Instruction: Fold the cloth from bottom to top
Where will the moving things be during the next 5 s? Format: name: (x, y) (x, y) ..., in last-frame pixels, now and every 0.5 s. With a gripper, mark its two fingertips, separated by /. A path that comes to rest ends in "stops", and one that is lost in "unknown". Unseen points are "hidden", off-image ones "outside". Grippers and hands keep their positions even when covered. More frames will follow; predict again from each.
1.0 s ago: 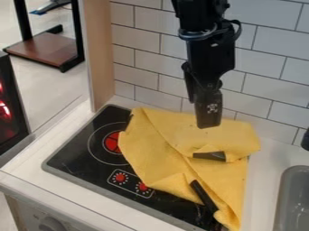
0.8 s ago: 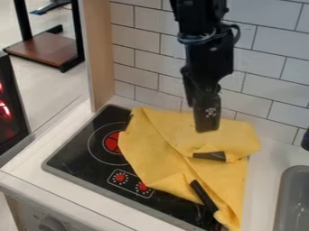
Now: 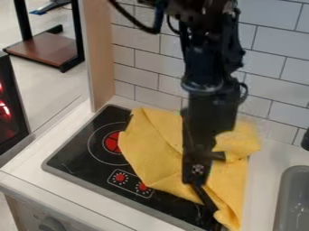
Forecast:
yellow cloth: (192, 155) (192, 155) (192, 156) (192, 156) (192, 158) (190, 157) (190, 151) (193, 146) stops
black robot gripper: (195, 184)/(189, 155) (201, 211)/(199, 179) (202, 227)/(206, 192) (204, 227)/(207, 196) (205, 221)/(206, 205) (203, 216)/(204, 205) (208, 184)/(208, 174) (220, 140)/(218, 132) (222, 145)/(219, 138) (223, 151)/(220, 143) (223, 155)/(220, 147)

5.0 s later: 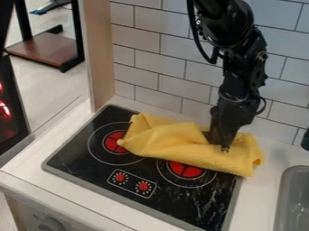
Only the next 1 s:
black robot gripper: (223, 155)/(220, 147) (224, 151)/(219, 137) (227, 139)/(219, 116)

